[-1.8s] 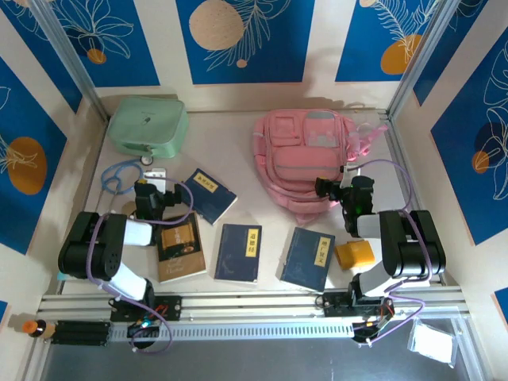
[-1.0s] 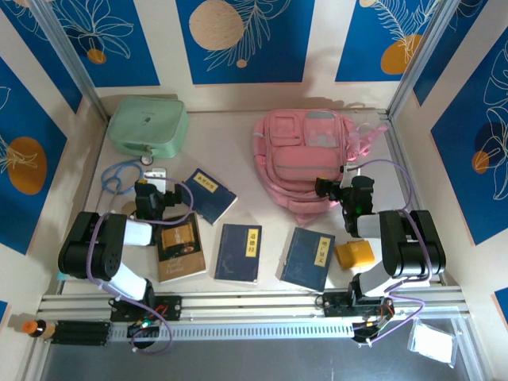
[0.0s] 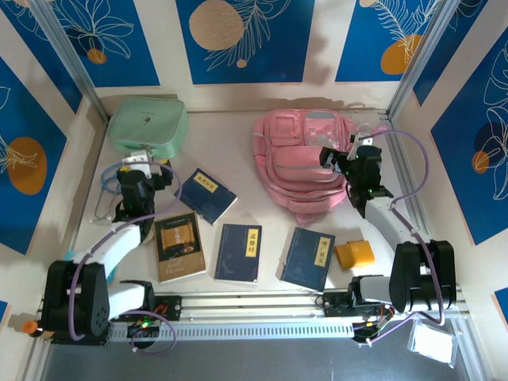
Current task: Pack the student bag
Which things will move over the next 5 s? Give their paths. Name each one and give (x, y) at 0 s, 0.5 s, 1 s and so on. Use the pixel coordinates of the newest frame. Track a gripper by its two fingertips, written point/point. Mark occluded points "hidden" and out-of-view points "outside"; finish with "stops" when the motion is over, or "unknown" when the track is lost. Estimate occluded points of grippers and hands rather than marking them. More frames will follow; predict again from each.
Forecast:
pink backpack: (304, 160) (304, 160) (290, 155) (290, 154) (289, 154) (275, 154) (250, 157) (246, 161) (252, 161) (263, 159) (267, 158)
robot's left gripper: (131, 167)/(161, 162) (190, 176)/(211, 168) (230, 181)/(249, 172) (235, 181)/(248, 173) (239, 177)/(244, 174) (229, 163)/(230, 163) (193, 162)/(193, 162) (181, 174)/(197, 169) (209, 199)/(225, 190) (218, 183)/(234, 174) (206, 162)/(225, 157)
robot's right gripper: (328, 150)/(355, 154) (328, 166)/(347, 181) (295, 173)/(313, 186) (303, 169)/(320, 183) (305, 169)/(324, 185) (322, 165)/(336, 183) (303, 165)/(311, 176) (290, 168)/(297, 176) (290, 174)/(290, 174) (300, 181)/(300, 182) (289, 179)/(289, 179)

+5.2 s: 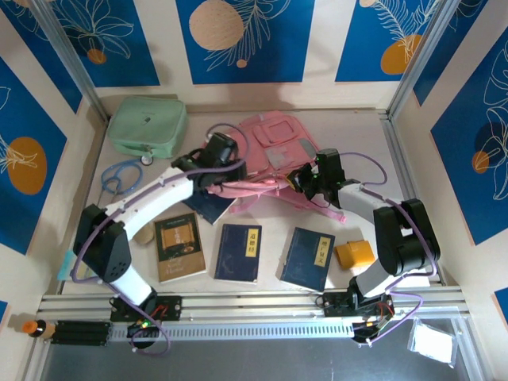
pink backpack: (265, 158) (255, 158) (254, 158) (254, 158) (254, 158) (255, 158) (257, 158) (259, 158) (259, 158) (259, 158) (266, 155)
robot's left gripper: (222, 171)/(240, 169) (261, 200)/(274, 202) (271, 184)/(279, 184) (270, 184)/(277, 185) (270, 182)/(276, 183) (271, 183)/(272, 183) (246, 185)/(247, 185) (231, 187)/(237, 188) (232, 188)/(239, 190) (234, 193)/(236, 194) (220, 191)/(220, 192)
robot's right gripper: (288, 179)/(288, 179) (286, 173)/(286, 173) (284, 171)/(284, 171) (284, 170)/(284, 171) (284, 170)/(284, 170) (285, 170)/(285, 170) (285, 169)/(286, 170) (287, 171)/(287, 171) (288, 171)/(288, 171) (288, 170)/(288, 170) (299, 167)/(299, 168)

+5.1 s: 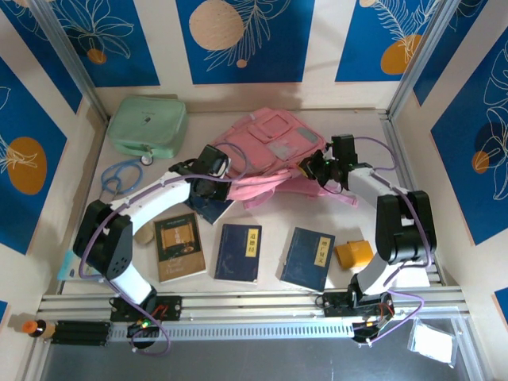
pink backpack: (268, 155) (270, 153) (279, 154) stops
robot's left gripper: (220, 191)/(221, 192) (239, 189)/(240, 189) (272, 195)/(273, 195) (277, 199)/(278, 199) (276, 200)/(277, 200) (259, 199)/(259, 199) (245, 192)/(246, 192) (272, 198)/(273, 198) (281, 200)/(281, 200) stops
robot's right gripper: (301, 167)/(301, 167) (313, 154)/(324, 167) (301, 176)/(309, 192) (287, 180)/(294, 195) (288, 190)/(290, 194) (292, 190)/(293, 193) (301, 180)/(303, 182) (308, 173)/(319, 189) (299, 185)/(308, 204) (294, 189)/(301, 206) (296, 195)/(299, 202)

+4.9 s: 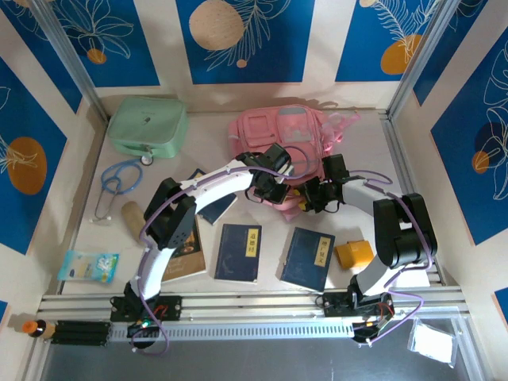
dark blue book with yellow label: (206, 196) (206, 196) (206, 196) (206, 196) (206, 196) (206, 196) (206, 196) (212, 197) (221, 198) stops
robot's left gripper: (279, 200)/(280, 200) (258, 196)/(258, 196) (236, 179)/(237, 179) (230, 167)/(231, 167) (213, 163)/(226, 164) (188, 178)/(214, 174) (199, 187)/(223, 180) (216, 184)/(237, 178) (215, 176)/(237, 170) (194, 197)/(213, 188) (201, 203)/(213, 195)
robot's right gripper: (296, 194)/(300, 203) (299, 197)/(301, 200) (302, 194)/(303, 196) (302, 191)/(304, 193) (296, 193)/(297, 195) (291, 173)/(308, 185) (284, 166)/(304, 174) (280, 170)/(300, 178) (256, 176)/(274, 180) (235, 191)/(246, 191) (241, 198)/(248, 198)

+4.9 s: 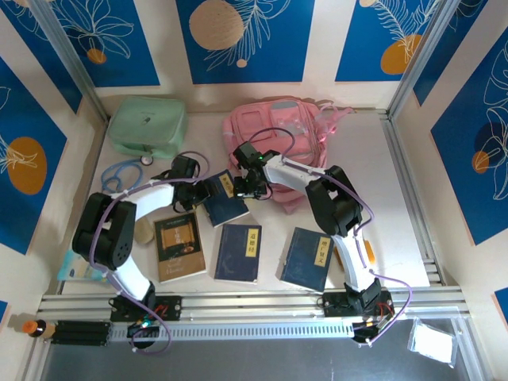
dark blue book with yellow label: (222, 198) (224, 198) (226, 196) (228, 194) (231, 192) (230, 173) (228, 150) (231, 137) (235, 134) (256, 132) (304, 148)
robot's left gripper: (198, 203)/(214, 194) (204, 204)/(214, 197) (206, 203)/(216, 197) (218, 194)/(224, 190) (221, 193)/(223, 191) (208, 182)/(210, 181) (213, 153)/(214, 151) (224, 142)/(225, 140) (227, 142)/(227, 140) (219, 153)/(229, 140) (242, 162)/(257, 154)
robot's right gripper: (240, 197)/(247, 197) (242, 199)/(248, 199) (243, 199)/(247, 199) (249, 197)/(252, 197) (248, 197)/(251, 197) (247, 181)/(259, 183) (256, 164)/(267, 178) (246, 149)/(251, 166) (245, 143)/(246, 151) (265, 143)/(265, 144) (309, 159)/(310, 161)

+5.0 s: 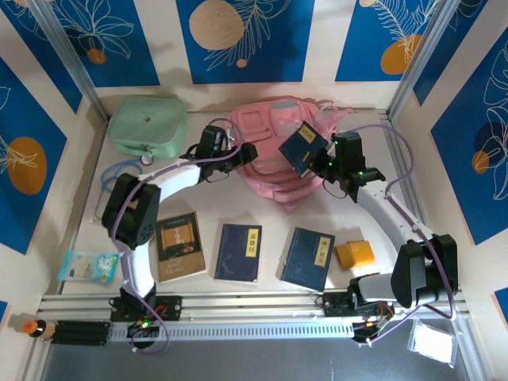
pink backpack: (275, 149) (263, 151) (250, 154) (240, 156) (240, 156) (240, 156) (240, 156) (243, 158) (249, 160) stops
dark blue book with yellow label: (304, 148) (298, 151) (293, 153) (292, 154) (311, 150) (317, 151) (320, 150) (328, 151) (305, 158) (275, 157) hidden
robot's left gripper: (242, 162)/(257, 154) (247, 170)/(260, 162) (231, 187)/(246, 180) (227, 177)/(249, 177) (246, 168)/(266, 178) (247, 171)/(261, 180) (252, 172)/(258, 176) (253, 161)/(253, 161) (253, 146)/(253, 147) (256, 144)/(257, 144) (256, 141)/(256, 142)
robot's right gripper: (308, 159)/(310, 160) (318, 165)/(319, 166) (303, 167)/(305, 168) (301, 157)/(303, 158) (316, 161)/(317, 162) (322, 162)/(324, 163) (324, 162)/(326, 163) (332, 162)/(334, 163) (311, 168)/(312, 170) (277, 165)/(278, 167) (260, 157)/(260, 159)

